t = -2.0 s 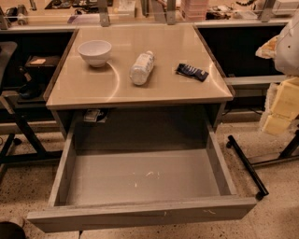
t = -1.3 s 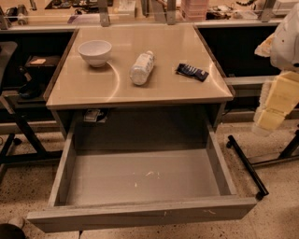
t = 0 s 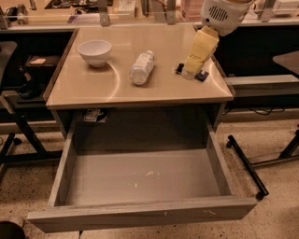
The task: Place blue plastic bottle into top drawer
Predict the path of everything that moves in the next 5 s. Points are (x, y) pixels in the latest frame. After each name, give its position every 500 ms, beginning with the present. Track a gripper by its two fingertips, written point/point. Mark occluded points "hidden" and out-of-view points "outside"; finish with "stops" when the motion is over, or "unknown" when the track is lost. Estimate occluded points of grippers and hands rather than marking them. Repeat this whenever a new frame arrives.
robot gripper: (187, 77)/(210, 26) (165, 81)/(199, 32) (142, 76)/(186, 35) (130, 71)/(180, 36) (123, 68)/(175, 40) (114, 66)/(167, 45) (109, 65)/(162, 47) (107, 65)/(158, 47) (111, 66)/(161, 50) (116, 67)/(164, 54) (119, 68)/(164, 57)

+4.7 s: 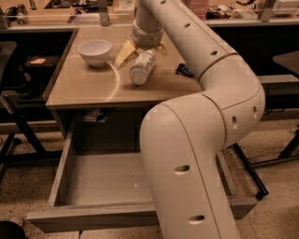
clear plastic bottle with blue label: (142, 68) (142, 68) (142, 67) (143, 65) (146, 58) (148, 51) (150, 53) (154, 59) (159, 62) (160, 88) (160, 104)
robot gripper: (117, 67)/(165, 55) (120, 68)/(164, 58) (126, 69)/(158, 62) (133, 68)/(154, 62) (136, 62)/(155, 55) (140, 56)/(156, 48) (145, 59)/(158, 49) (149, 66)/(162, 54) (154, 70)/(166, 57) (154, 95)/(166, 82) (152, 111)/(165, 98)

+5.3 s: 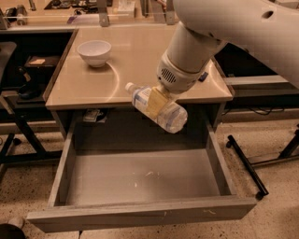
clear plastic bottle with blue label: (158, 108) (152, 134) (149, 149) (147, 156) (146, 158) (144, 162) (143, 166) (144, 166) (144, 167) (145, 168) (146, 169)
robot gripper: (150, 116)/(164, 103) (143, 142)/(157, 129) (140, 156)/(154, 144) (139, 163)/(153, 151) (139, 164)/(152, 153) (137, 168)/(150, 157) (136, 171)/(149, 161) (136, 171)/(150, 161) (135, 171)/(150, 161) (132, 172)/(155, 158) (123, 173)/(167, 150)

